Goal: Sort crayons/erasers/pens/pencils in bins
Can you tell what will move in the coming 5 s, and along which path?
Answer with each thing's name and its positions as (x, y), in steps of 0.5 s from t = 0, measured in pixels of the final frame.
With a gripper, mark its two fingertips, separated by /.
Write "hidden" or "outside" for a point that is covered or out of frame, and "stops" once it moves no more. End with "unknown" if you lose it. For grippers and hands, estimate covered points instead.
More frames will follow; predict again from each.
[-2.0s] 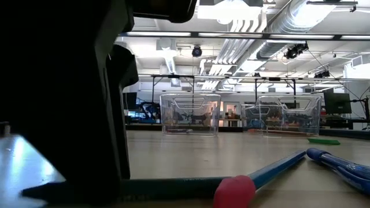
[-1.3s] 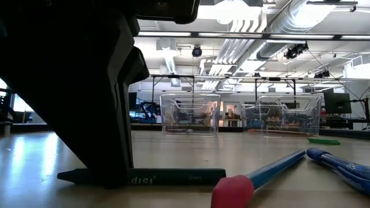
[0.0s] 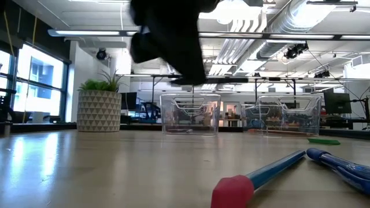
dark green crayon: (202, 81) (220, 63) (202, 71) (193, 84) (184, 104) (185, 130) stops
robot's left gripper: (216, 99)/(216, 99) (219, 71)/(219, 71) (199, 72)/(199, 72) (188, 83)/(188, 83) (180, 103)/(180, 103) (178, 107)/(178, 107) (176, 108)/(178, 107) (184, 88)/(187, 87) (169, 65)/(171, 63) (158, 57)/(159, 55) (146, 65)/(148, 63)
robot's right gripper: outside outside outside/(339, 6) (306, 18)/(312, 23) (296, 31)/(303, 34) (301, 53)/(309, 53) (300, 62)/(309, 62) (302, 62)/(309, 61) (311, 85)/(320, 85) (306, 112)/(324, 115) (317, 140)/(332, 138)

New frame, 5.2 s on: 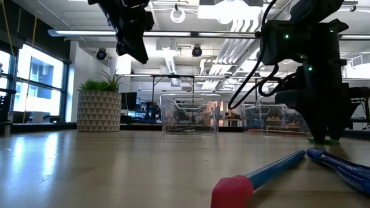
bright green crayon: (324, 142) (321, 142) (314, 140) (265, 102) (222, 67) (207, 51) (202, 43) (197, 34) (193, 29) (188, 35) (183, 40)
robot's left gripper: (145, 63)/(147, 61) (145, 63)/(146, 61) (142, 64)/(144, 62) (139, 66)/(142, 62) (141, 65)/(147, 59) (167, 46)/(172, 38) (182, 40)/(187, 30) (187, 34)/(193, 23) (187, 34)/(193, 24) (189, 31)/(191, 27) (189, 31)/(189, 30)
robot's right gripper: (319, 144)/(333, 142) (325, 148)/(331, 147) (316, 141)/(321, 141) (281, 119)/(285, 121) (222, 65)/(225, 68) (208, 51)/(210, 53) (205, 45)/(206, 46) (202, 38)/(203, 38) (195, 31)/(196, 31) stops

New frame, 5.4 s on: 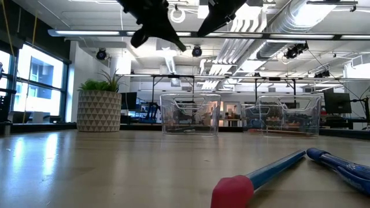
robot's left gripper: (178, 41)/(179, 41) (149, 35)/(149, 34) (92, 20)/(92, 19) outside outside outside outside outside outside outside outside
robot's right gripper: (199, 35)/(200, 35) (202, 39)/(204, 39) (203, 41)/(205, 41) (204, 42)/(206, 43) (204, 42)/(206, 43) (210, 41)/(211, 46) (218, 55)/(215, 61) (252, 68)/(239, 75) (285, 51)/(256, 65) (320, 42)/(283, 55) (349, 74)/(298, 77)

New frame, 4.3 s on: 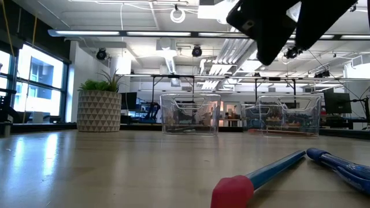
blue pen: (350, 172) (350, 172) (350, 172) (350, 172) (353, 172) (367, 177) (361, 128) (344, 56) (327, 22) (333, 18) (355, 25)
robot's right gripper: (299, 48)/(266, 62) (346, 48)/(298, 57) (354, 108)/(301, 105) outside/(317, 150) outside/(337, 168) outside outside (366, 63)/(364, 63) (334, 27)/(334, 28) (334, 11)/(333, 11) (365, 34)/(365, 34)

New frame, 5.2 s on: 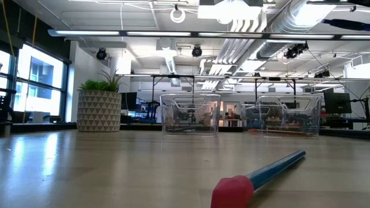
robot's left gripper: outside outside outside outside (188, 5)/(192, 1) outside outside (232, 42)/(271, 7) (227, 65)/(255, 44) (194, 74)/(212, 61) (195, 12)/(201, 6)

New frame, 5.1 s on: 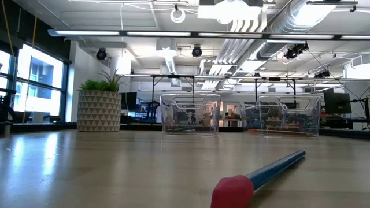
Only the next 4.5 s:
blue pencil with pink eraser cap: (258, 179) (258, 179) (258, 179) (258, 179) (258, 179) (258, 179) (249, 172) (240, 165) (236, 160) (249, 161)
robot's left gripper: (197, 13)/(202, 9) (239, 27)/(244, 23) (256, 56)/(289, 36) (264, 105)/(299, 93) (275, 142)/(319, 136) (269, 183)/(322, 187) (239, 188)/(266, 201) (219, 182)/(227, 192) (219, 193)/(221, 195) (224, 192)/(225, 193)

